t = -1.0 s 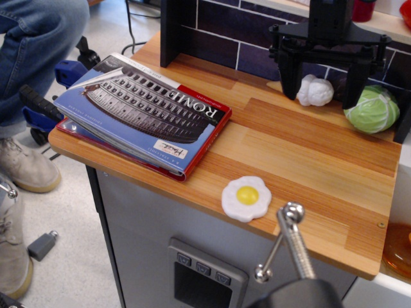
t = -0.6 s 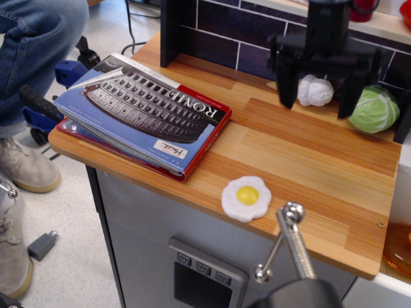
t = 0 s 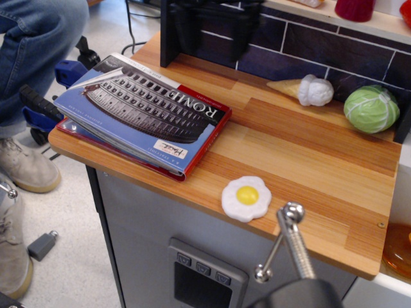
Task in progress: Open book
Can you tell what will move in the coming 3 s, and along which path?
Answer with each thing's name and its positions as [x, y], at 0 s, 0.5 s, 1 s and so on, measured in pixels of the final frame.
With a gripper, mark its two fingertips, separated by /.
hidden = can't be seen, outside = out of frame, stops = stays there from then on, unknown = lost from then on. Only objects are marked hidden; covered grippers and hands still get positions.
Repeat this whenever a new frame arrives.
blue and red Rome book: [143, 116] [143, 116] [143, 116] [143, 117] [143, 117] [148, 107] [162, 107]
black robot gripper: [189, 52]/[238, 60] [121, 54]/[158, 65] [98, 43]/[134, 55] [95, 58]/[130, 69] [92, 74]/[127, 84] [118, 39]/[158, 47] [183, 29]/[236, 36]

